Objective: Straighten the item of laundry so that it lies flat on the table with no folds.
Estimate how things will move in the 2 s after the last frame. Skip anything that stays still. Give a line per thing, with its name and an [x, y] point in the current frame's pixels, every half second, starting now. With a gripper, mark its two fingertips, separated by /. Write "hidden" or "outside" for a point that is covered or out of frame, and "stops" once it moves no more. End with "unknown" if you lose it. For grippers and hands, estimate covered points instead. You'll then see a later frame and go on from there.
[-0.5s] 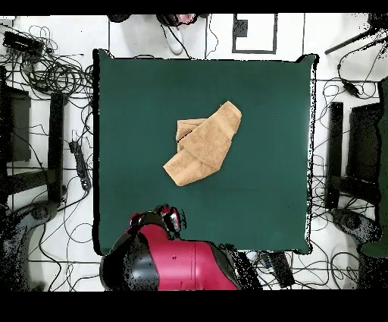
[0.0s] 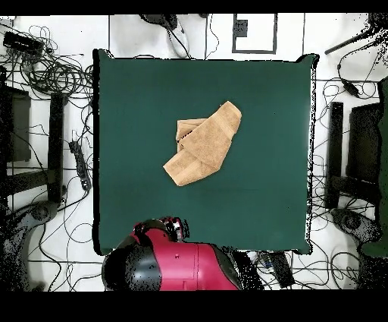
gripper: [169, 219]/[169, 219] [168, 216]/[168, 216] [167, 207]/[167, 207] [159, 219]/[159, 219] [159, 238]/[159, 238]

